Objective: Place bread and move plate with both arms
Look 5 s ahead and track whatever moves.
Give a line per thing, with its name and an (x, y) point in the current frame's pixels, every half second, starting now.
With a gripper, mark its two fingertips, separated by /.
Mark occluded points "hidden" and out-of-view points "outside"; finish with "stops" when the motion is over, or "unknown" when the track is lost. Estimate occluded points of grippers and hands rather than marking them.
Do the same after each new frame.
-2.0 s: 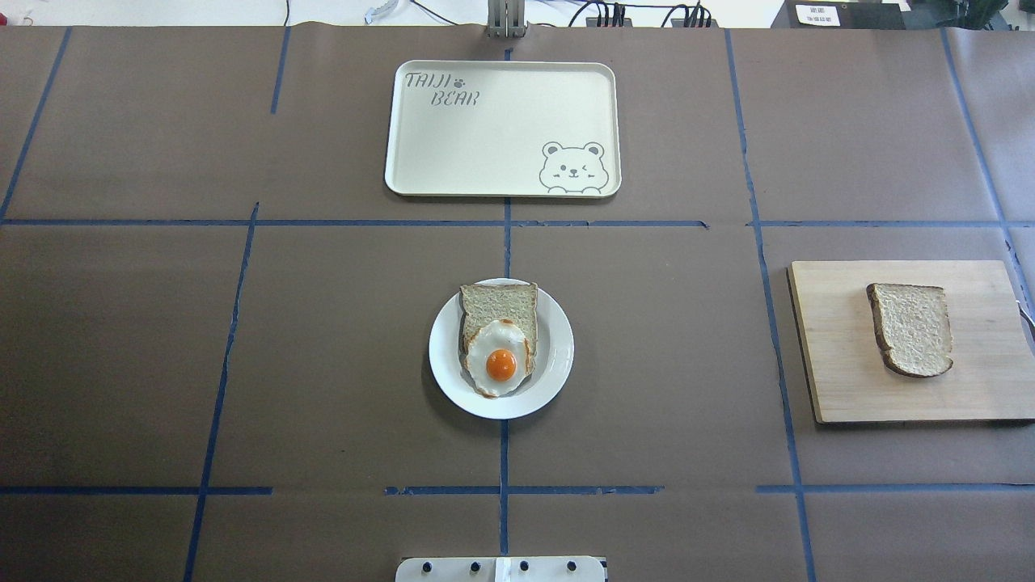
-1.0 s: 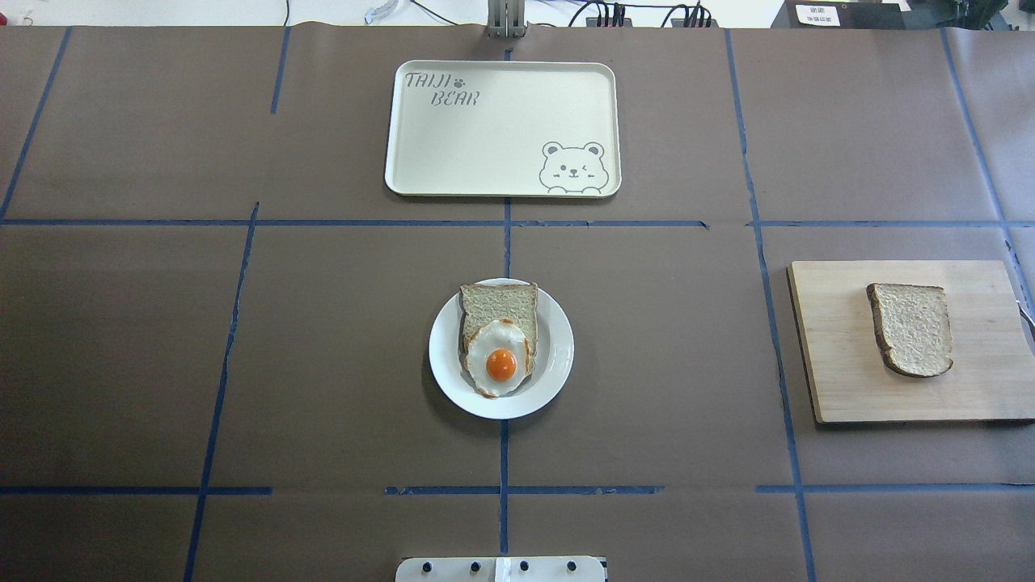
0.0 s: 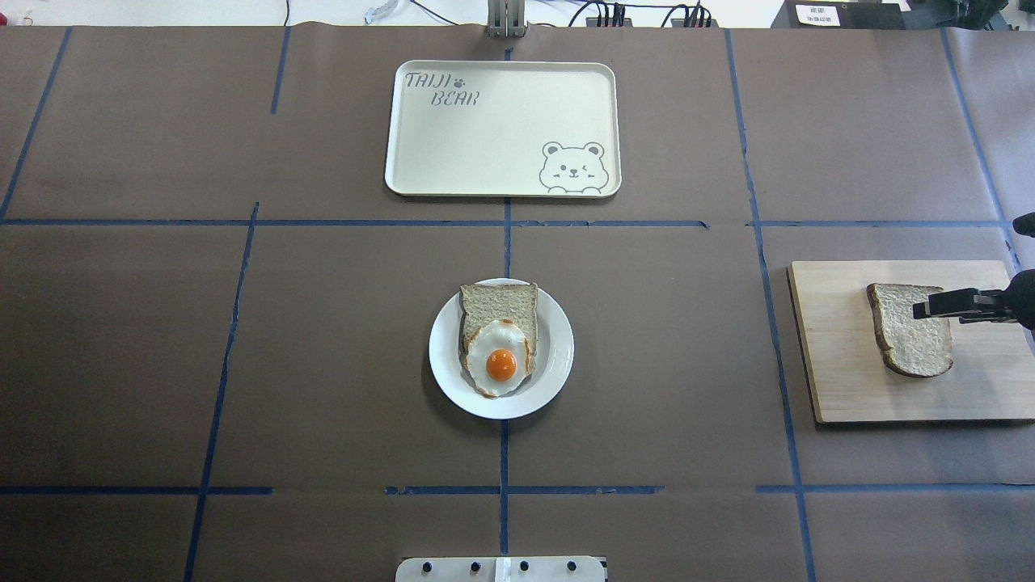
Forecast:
bread slice with dark crust: (910, 328) (910, 328) (910, 328) (902, 330) (894, 331) (892, 327) (884, 315) (834, 268) (721, 243) (590, 249) (516, 283)
robot's right gripper: (916, 311)/(962, 315) (924, 321)/(965, 324) (921, 328)/(948, 331) (922, 333)/(940, 335) (930, 332)/(932, 333) (934, 326)/(935, 326) (927, 313)/(928, 313) (882, 261)/(882, 261) (760, 223)/(761, 223) (623, 237)/(624, 238) (532, 278)/(533, 278)

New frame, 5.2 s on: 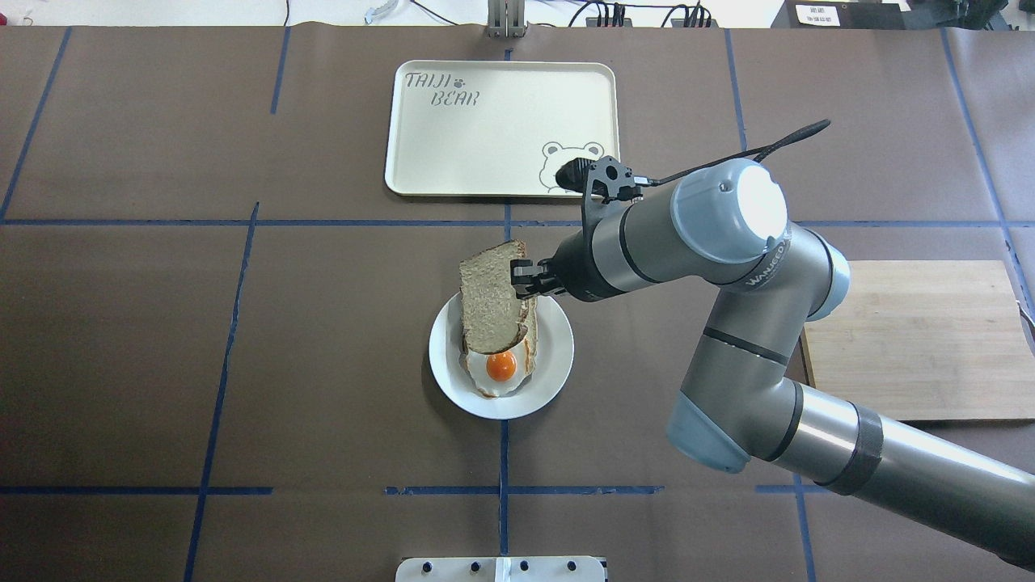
bread slice with dark crust: (495, 297) (496, 311) (498, 325) (500, 338) stops
robot's left gripper: outside outside outside outside outside outside outside outside outside outside (74, 261)/(118, 261)
robot's right gripper: (521, 290)/(522, 290) (511, 308)/(512, 308) (515, 319)/(516, 319) (535, 334)/(536, 334) (537, 341)/(538, 341) (531, 327)/(558, 328) (608, 260)/(668, 259) (782, 199)/(843, 180) (1030, 223)/outside outside outside

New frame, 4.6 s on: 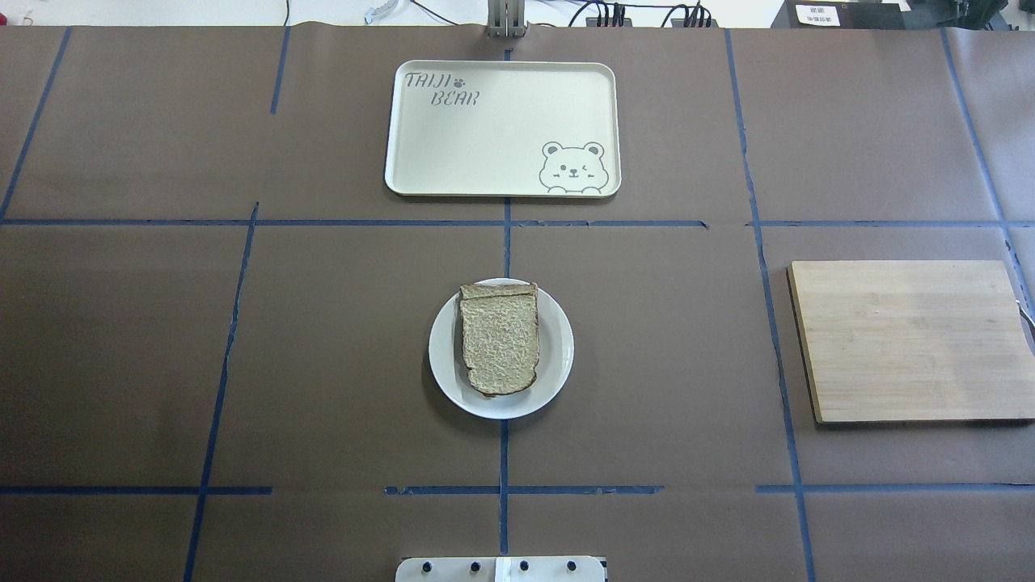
bread slice with dark crust: (500, 343) (500, 343) (500, 343) (500, 343) (500, 343) (502, 342) (504, 340) (503, 305) (501, 243) (499, 181) (494, 129)
white round plate: (501, 348) (501, 348) (501, 348) (501, 348) (501, 348) (503, 348) (506, 347) (505, 313) (504, 252) (502, 192) (496, 139)
bread slice with light crust: (500, 330) (500, 330) (500, 330) (500, 330) (500, 330) (502, 330) (503, 329) (501, 295) (497, 235) (493, 174) (486, 126)
robot's left gripper: outside (118, 272)/(163, 270) (258, 304)/(304, 291) (359, 351)/(403, 331) (415, 366)/(449, 347) (438, 361)/(457, 348) (445, 358)/(450, 355) (451, 354)/(453, 353) (453, 324)/(454, 323) (455, 232)/(455, 230) (454, 148)/(455, 145)

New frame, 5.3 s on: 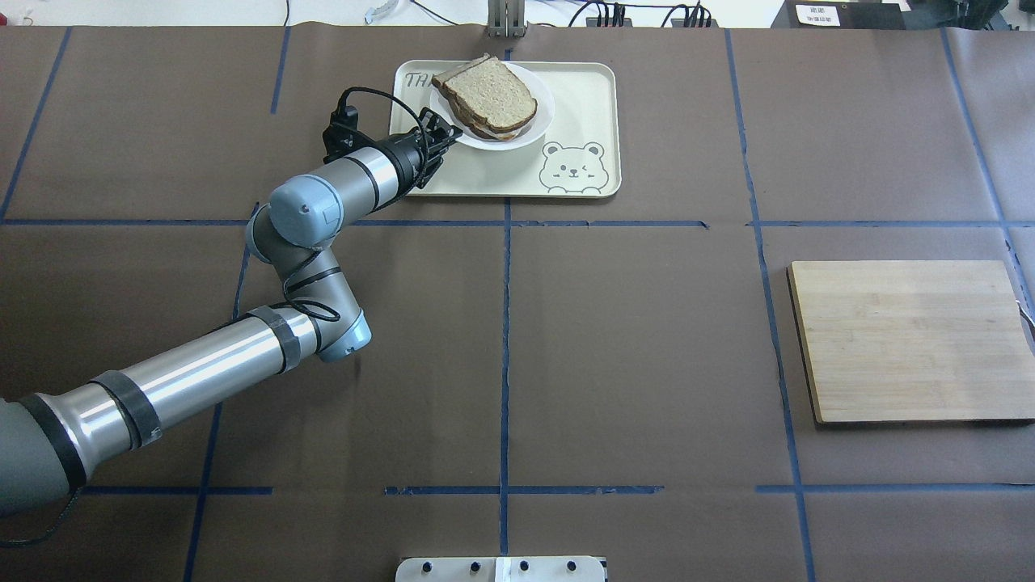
robot's left gripper: (457, 135)/(457, 132) (456, 140)/(462, 119) (440, 155)/(457, 108) (350, 169)/(388, 130) (167, 164)/(235, 165) outside/(33, 201) outside outside stops

